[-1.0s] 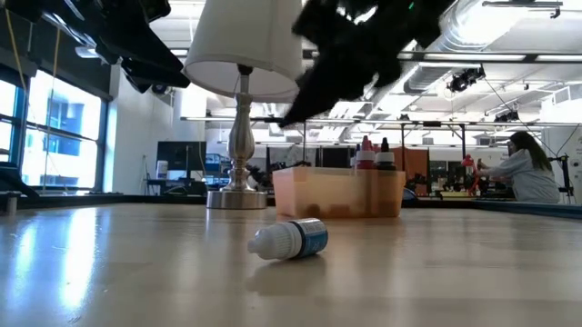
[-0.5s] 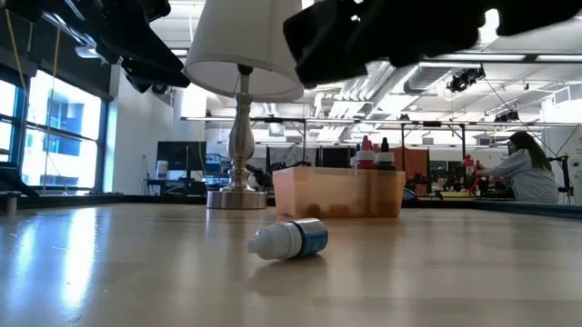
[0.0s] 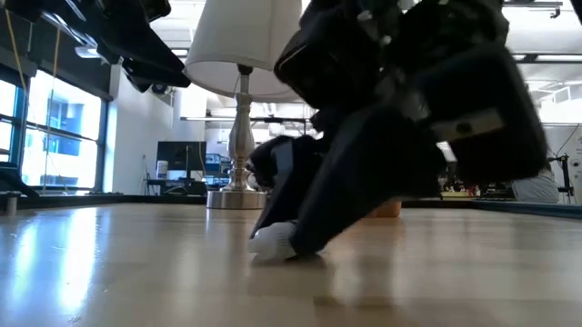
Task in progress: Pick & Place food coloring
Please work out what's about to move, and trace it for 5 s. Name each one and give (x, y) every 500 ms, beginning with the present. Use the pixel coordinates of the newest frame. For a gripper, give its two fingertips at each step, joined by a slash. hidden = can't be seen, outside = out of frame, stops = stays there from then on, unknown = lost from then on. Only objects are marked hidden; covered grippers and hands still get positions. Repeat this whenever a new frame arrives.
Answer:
blue food coloring bottle: (289, 240) (295, 218) (290, 160) (293, 139) hidden hidden hidden hidden hidden hidden hidden
robot's left gripper: (190, 81)/(184, 66) (190, 81)/(183, 67) (190, 81)/(183, 67) (190, 81)/(184, 67) (191, 83)/(186, 70) (152, 54)/(149, 41) (141, 67)/(132, 55) (145, 90)/(136, 80) (145, 75)/(133, 64) (148, 80)/(136, 69) (147, 81)/(135, 70)
robot's right gripper: (301, 241)/(263, 240) (301, 276)/(280, 274) (264, 137)/(257, 134) (306, 159)/(306, 155) (300, 144)/(300, 138) (390, 35)/(388, 38) (423, 23)/(419, 31) (449, 42)/(444, 50) (466, 42)/(456, 50) (467, 59)/(457, 67) (467, 71)/(457, 78)

